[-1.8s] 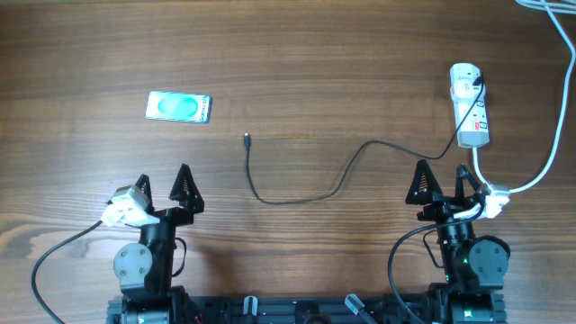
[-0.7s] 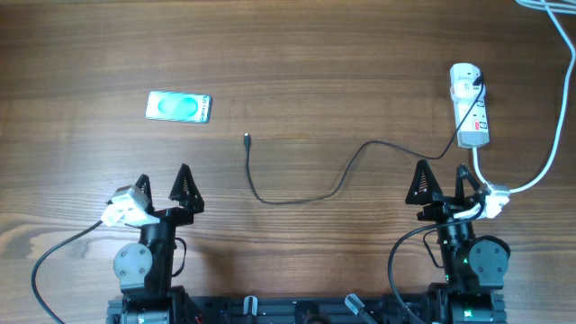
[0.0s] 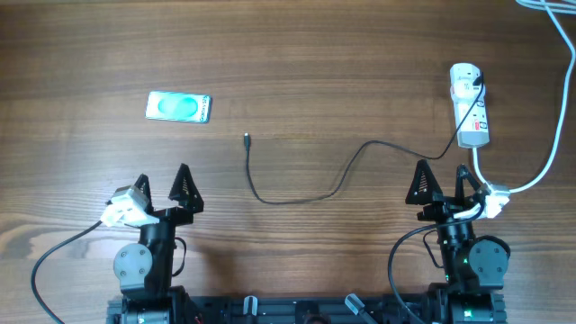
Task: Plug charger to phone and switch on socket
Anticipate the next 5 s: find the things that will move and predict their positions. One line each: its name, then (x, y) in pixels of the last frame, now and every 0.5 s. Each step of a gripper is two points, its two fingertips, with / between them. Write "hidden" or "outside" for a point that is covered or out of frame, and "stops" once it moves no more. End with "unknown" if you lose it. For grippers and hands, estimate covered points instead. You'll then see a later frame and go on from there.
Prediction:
robot's left gripper: (146, 176)/(184, 166) (166, 163)/(204, 161) (149, 119)/(193, 102) (161, 118)/(204, 99) (161, 127)/(202, 102) (161, 123)/(196, 90) (172, 112)/(200, 79) (176, 120)/(196, 86) (179, 121)/(196, 88) (186, 119)/(203, 87) (185, 128)/(203, 97)

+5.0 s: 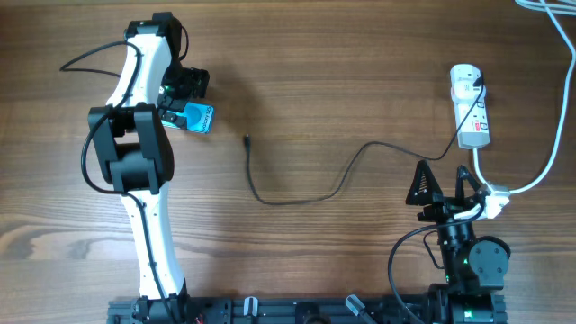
phone with turquoise screen: (183, 115) (183, 115) (183, 115) (183, 115) (183, 115) (195, 109) (208, 103) (220, 96) (229, 96) (237, 96) (239, 96)
robot's left gripper: (185, 128)/(203, 97) (183, 131)/(202, 100) (182, 131)/(202, 101) (182, 132)/(203, 102) (182, 133)/(203, 104) (183, 126)/(205, 103) (190, 115)/(216, 98) (212, 110)/(244, 102) (229, 111)/(266, 109) (229, 117)/(266, 108) (228, 116)/(260, 97)

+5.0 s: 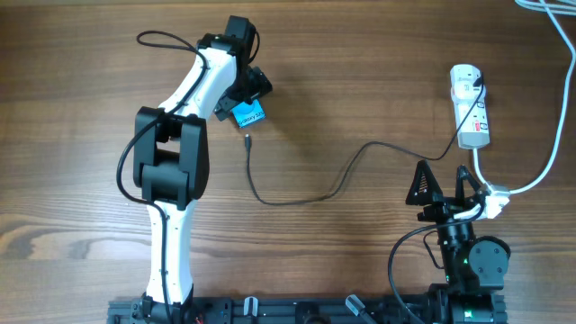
robot's left gripper: (228, 116)/(260, 97) (228, 116)/(257, 99) (226, 117)/(257, 103) (224, 119)/(255, 105) (224, 116)/(254, 106) (225, 115)/(254, 106) (227, 114)/(252, 107) (227, 114)/(251, 107) (228, 112)/(252, 106) (222, 122)/(247, 117) (228, 116)/(253, 108)

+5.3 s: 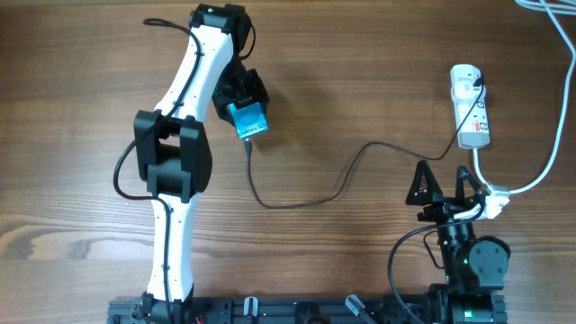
phone with turquoise screen: (245, 107) (253, 117) (257, 121) (262, 126) (266, 128) (268, 126) (269, 121) (272, 117) (273, 114) stops
robot's left gripper: (237, 122)/(262, 113) (254, 132)/(279, 120) (268, 130)/(291, 115) (261, 140)/(285, 125) (259, 146)/(285, 132) (261, 140)/(287, 126) (264, 135)/(288, 118) (266, 130)/(289, 112) (266, 126)/(289, 107) (265, 125)/(287, 107) (254, 126)/(290, 98)
robot's right gripper: (422, 161)/(459, 166) (423, 161)/(460, 166) (425, 160)/(455, 168) (397, 170)/(417, 171) (380, 184)/(391, 182) (351, 182)/(367, 185) (287, 144)/(312, 149) (275, 127)/(294, 134) (276, 122)/(288, 129) (278, 119)/(281, 121) (281, 118)/(282, 119)

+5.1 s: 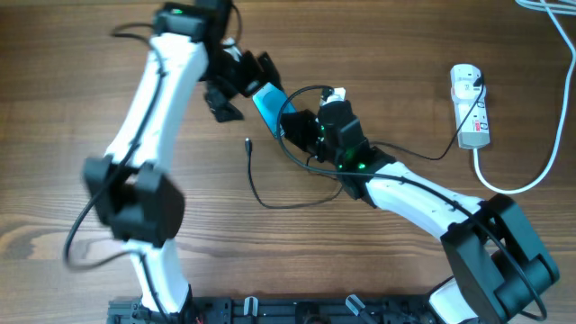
phone with turquoise screen: (276, 111) (285, 101) (277, 99) (265, 101) (258, 100) (254, 98) (252, 96) (252, 97) (243, 104) (251, 109) (267, 110)
robot's left gripper: (241, 114)/(279, 87) (226, 134)/(262, 113) (244, 131)/(262, 103) (255, 109)/(264, 81) (257, 98)/(262, 71) (258, 96)/(261, 75) (259, 93)/(260, 84) (260, 90)/(260, 89) (247, 98)/(247, 98) (257, 113)/(257, 113) (276, 105)/(276, 105)
robot's right gripper: (284, 117)/(284, 117) (290, 112)/(291, 112) (289, 106)/(289, 107) (275, 110)/(276, 111) (269, 110)/(269, 111) (268, 109)/(268, 109) (267, 108)/(267, 109) (263, 106)/(267, 119) (288, 93)/(294, 115) (306, 129)/(329, 148) (324, 145)/(356, 158)

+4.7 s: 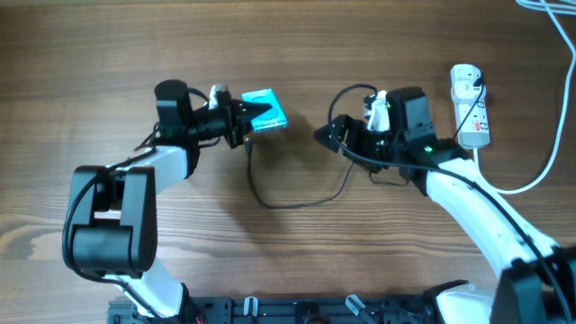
phone with turquoise screen: (264, 111) (269, 110) (274, 110) (270, 108) (242, 99) (199, 94) (179, 94) (175, 93) (156, 93) (147, 95) (148, 95)
robot's left gripper: (270, 109)/(270, 108) (279, 108)/(279, 107) (281, 109)/(281, 108) (281, 109)/(281, 108) (242, 97)/(242, 96) (205, 93)/(205, 92) (183, 92)/(183, 92) (181, 91)/(181, 91) (164, 91)/(164, 91) (154, 93)/(154, 92) (155, 93)/(155, 93)
robot's right gripper: (316, 136)/(344, 151) (325, 146)/(358, 158) (325, 146)/(358, 158) (325, 145)/(357, 157) (284, 167)/(315, 161) (250, 167)/(282, 154) (233, 167)/(263, 152) (238, 164)/(263, 152) (237, 164)/(256, 154) (233, 156)/(248, 149) (250, 146)/(250, 146)

